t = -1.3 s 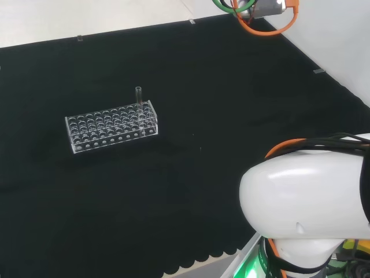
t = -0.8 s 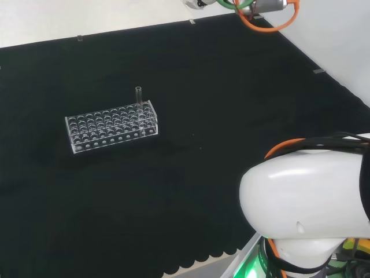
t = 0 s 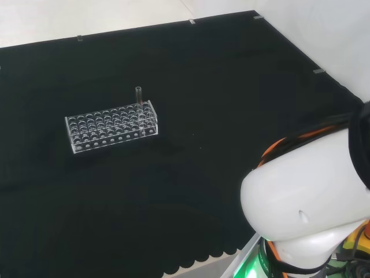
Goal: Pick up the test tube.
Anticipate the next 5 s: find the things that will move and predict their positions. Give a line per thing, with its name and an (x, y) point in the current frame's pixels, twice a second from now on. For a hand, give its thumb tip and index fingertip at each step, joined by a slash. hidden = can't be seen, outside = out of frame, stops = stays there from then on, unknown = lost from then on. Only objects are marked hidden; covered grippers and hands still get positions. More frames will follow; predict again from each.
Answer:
black and white robot hand: outside outside outside (154, 9)/(149, 0) (149, 23)/(141, 2) (143, 43)/(135, 22) (142, 60)/(133, 42) (142, 73)/(133, 55) (142, 86)/(133, 68) (140, 94)/(131, 77) (140, 98)/(131, 84)

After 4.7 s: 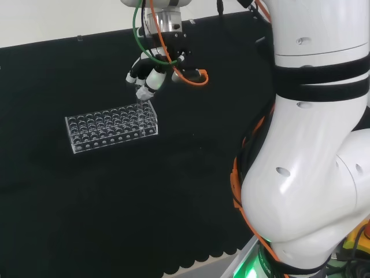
clear glass test tube: (140, 111) (140, 111) (140, 111) (140, 111) (140, 111) (140, 111) (140, 109) (140, 106) (140, 100) (140, 92) (139, 80)
black and white robot hand: (139, 96)/(129, 79) (140, 99)/(132, 86) (140, 100)/(134, 89) (138, 99)/(134, 90) (138, 98)/(135, 91) (136, 99)/(134, 92) (137, 98)/(133, 90) (138, 95)/(133, 87) (139, 90)/(134, 82) (139, 83)/(135, 75) (140, 72)/(135, 63)

